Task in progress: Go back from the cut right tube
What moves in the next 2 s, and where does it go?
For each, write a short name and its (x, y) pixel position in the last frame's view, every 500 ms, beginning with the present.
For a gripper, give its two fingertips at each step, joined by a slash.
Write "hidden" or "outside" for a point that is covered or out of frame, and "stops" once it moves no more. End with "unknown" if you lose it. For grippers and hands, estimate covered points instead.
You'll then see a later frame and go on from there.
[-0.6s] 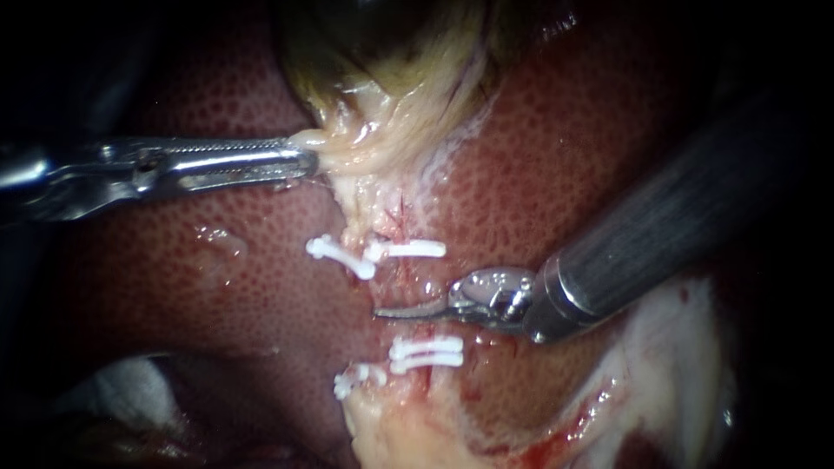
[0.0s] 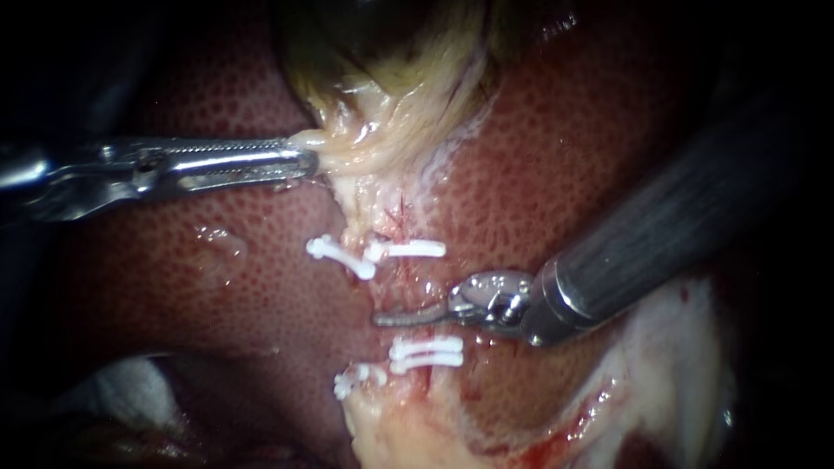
left gripper: (317, 147)/(317, 167) (318, 147)/(318, 167) (318, 147)/(318, 167) (320, 150)/(320, 169) (331, 159)/(332, 177)
right gripper: (374, 318)/(374, 323) (393, 306)/(395, 350) (435, 304)/(447, 357) (504, 246)/(512, 307) (511, 238)/(517, 300)

